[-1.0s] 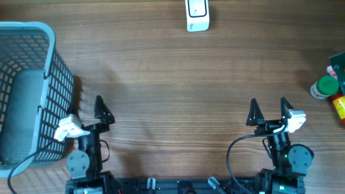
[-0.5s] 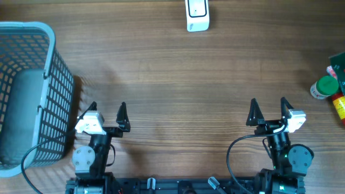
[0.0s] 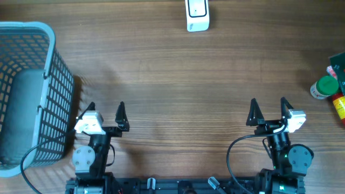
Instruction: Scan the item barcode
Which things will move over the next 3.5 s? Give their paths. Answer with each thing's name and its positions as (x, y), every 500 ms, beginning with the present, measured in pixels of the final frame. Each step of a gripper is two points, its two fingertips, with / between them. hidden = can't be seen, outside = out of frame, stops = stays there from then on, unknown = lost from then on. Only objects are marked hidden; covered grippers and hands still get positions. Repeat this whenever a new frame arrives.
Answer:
robot's right gripper: (253, 100)/(281, 98) (253, 100)/(281, 98) (253, 100)/(281, 98) (253, 100)/(281, 98) (252, 101)/(281, 97) (244, 103)/(273, 96) (250, 100)/(280, 97) (251, 100)/(280, 97)

